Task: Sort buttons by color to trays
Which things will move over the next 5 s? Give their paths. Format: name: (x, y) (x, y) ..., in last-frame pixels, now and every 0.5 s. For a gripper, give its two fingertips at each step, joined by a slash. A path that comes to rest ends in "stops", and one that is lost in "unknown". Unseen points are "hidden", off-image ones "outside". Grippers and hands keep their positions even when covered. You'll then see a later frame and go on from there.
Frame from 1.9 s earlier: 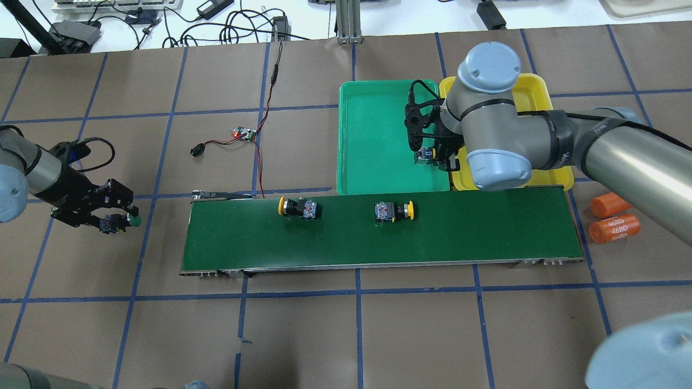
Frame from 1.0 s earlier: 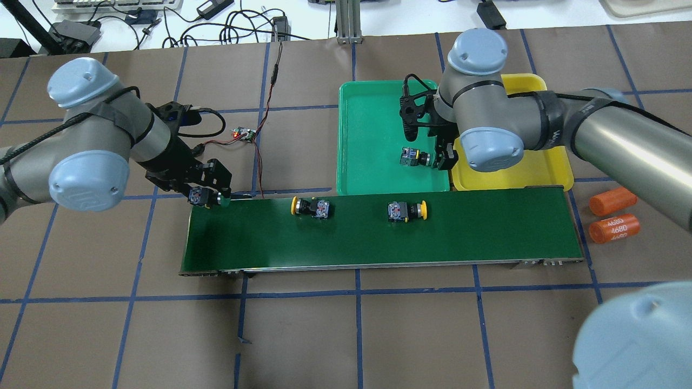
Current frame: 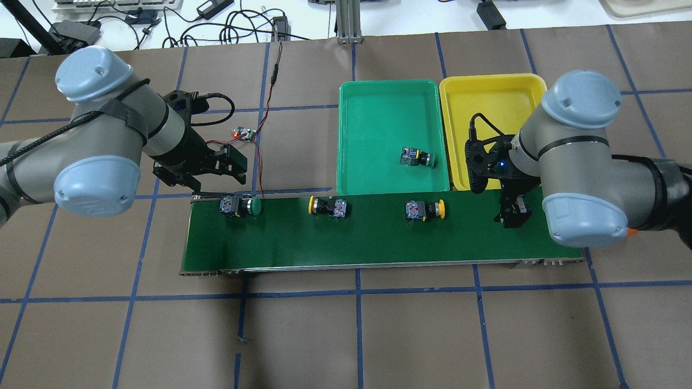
green-capped push button: (240, 205) (251, 205) (260, 205) (269, 205) (277, 205) (284, 205) (293, 205) (301, 204) (309, 204) (317, 203) (326, 203)
yellow-capped push button: (426, 211) (437, 210) (446, 210) (455, 210) (462, 210) (468, 202) (474, 173) (478, 154) (479, 159) (480, 163) (480, 166)
yellow-capped push button: (329, 206) (339, 206) (348, 206) (357, 206) (366, 205) (373, 205) (382, 204) (391, 204) (399, 204) (406, 203) (415, 203)
robot's left gripper: (195, 175)/(238, 167) (162, 141)/(211, 135) (139, 115)/(192, 112) (128, 120)/(183, 120) stops
robot's right gripper: (496, 222)/(490, 182) (493, 230)/(487, 189) (488, 231)/(483, 191) (477, 233)/(472, 193) (475, 232)/(470, 198) (475, 210)/(473, 196) (476, 164)/(475, 151) (489, 163)/(488, 150) (493, 177)/(488, 144) (486, 207)/(478, 168) (484, 224)/(477, 184)

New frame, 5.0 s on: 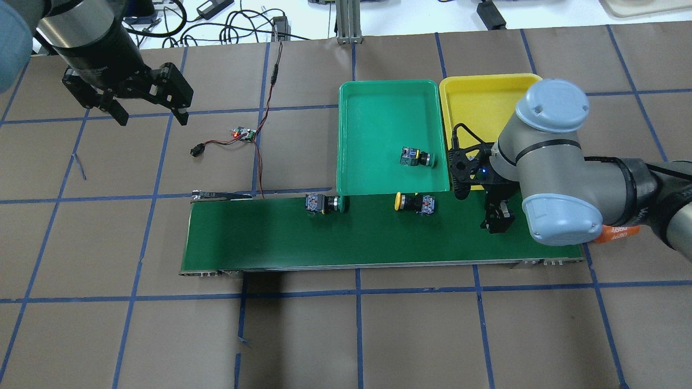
green-capped push button: (325, 203) (329, 203) (339, 203) (349, 202) (358, 202) (366, 202) (374, 202) (382, 201) (392, 201) (397, 201) (407, 200)
yellow-capped push button: (415, 203) (419, 203) (429, 202) (439, 202) (447, 201) (455, 201) (463, 202) (478, 172) (497, 148) stops
robot's right gripper: (484, 223)/(477, 184) (482, 228)/(475, 189) (479, 229)/(474, 190) (478, 230)/(473, 191) (476, 229)/(472, 191) (475, 226)/(471, 187) (474, 217)/(471, 194) (483, 180)/(480, 163) (504, 158)/(502, 143) (509, 160)/(505, 134) (505, 173)/(497, 135)

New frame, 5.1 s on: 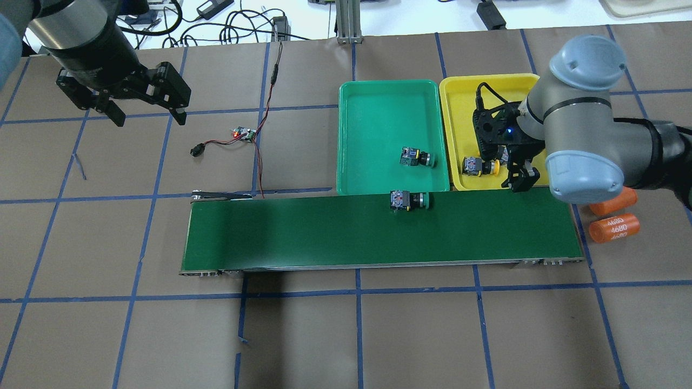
green-capped push button: (410, 200) (418, 200) (426, 200) (434, 199) (441, 199) (453, 198) (461, 198) (462, 193) (420, 162) (386, 141) (384, 144)
robot's right gripper: (506, 185)/(496, 145) (501, 222)/(493, 182) (500, 226)/(492, 187) (500, 225)/(493, 186) (495, 225)/(490, 186) (476, 225)/(472, 185) (470, 224)/(466, 187) (465, 206)/(463, 189) (425, 167)/(423, 152) (390, 148)/(388, 133) (388, 152)/(386, 138)

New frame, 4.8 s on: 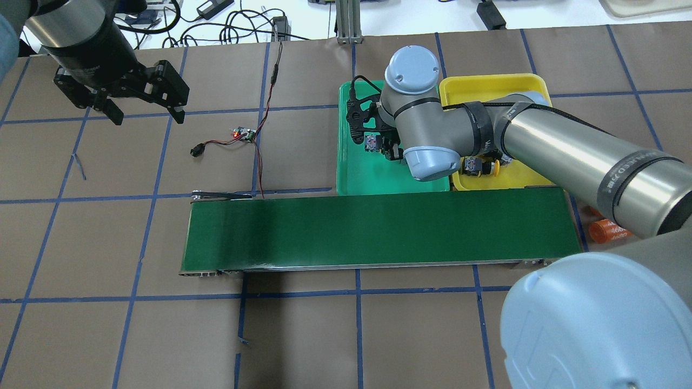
robot's right gripper: (388, 150)/(386, 135) (389, 155)/(388, 141) (392, 156)/(390, 139) (398, 159)/(393, 124) (421, 162)/(414, 120) (443, 178)/(434, 130) (450, 150)/(449, 100) (448, 145)/(477, 103) (471, 146)/(517, 117) (493, 137)/(546, 117) (494, 131)/(548, 120)

